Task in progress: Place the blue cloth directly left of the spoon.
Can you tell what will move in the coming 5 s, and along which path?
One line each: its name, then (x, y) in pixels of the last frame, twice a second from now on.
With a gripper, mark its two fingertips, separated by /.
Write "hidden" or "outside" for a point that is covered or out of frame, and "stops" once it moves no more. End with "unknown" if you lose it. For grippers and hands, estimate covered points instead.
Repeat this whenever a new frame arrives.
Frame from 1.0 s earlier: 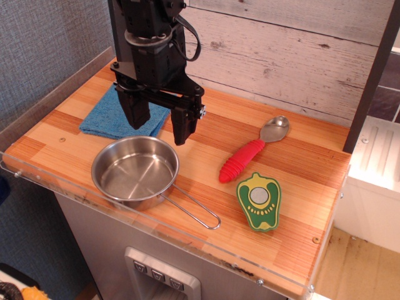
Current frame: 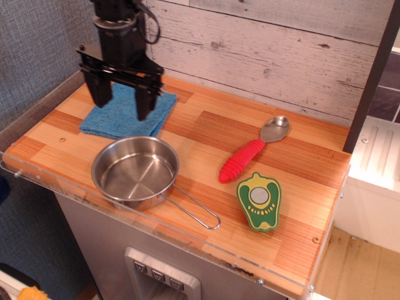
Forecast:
blue cloth: (128, 112) (128, 112) (128, 112) (128, 112) (129, 112) (140, 113) (192, 121) (213, 121) (234, 124) stops
spoon with red handle: (254, 148) (254, 148) (254, 148) (254, 148) (254, 148) (254, 148) (254, 148) (254, 148) (261, 152) stops
black robot gripper: (102, 105)/(143, 119) (97, 104)/(136, 115) (101, 108)/(138, 117) (102, 111)/(135, 119) (104, 111)/(135, 121) (115, 110)/(147, 121) (166, 114)/(199, 126) (187, 115)/(219, 127) (211, 111)/(246, 122) (203, 101)/(241, 115) (195, 90)/(236, 107)

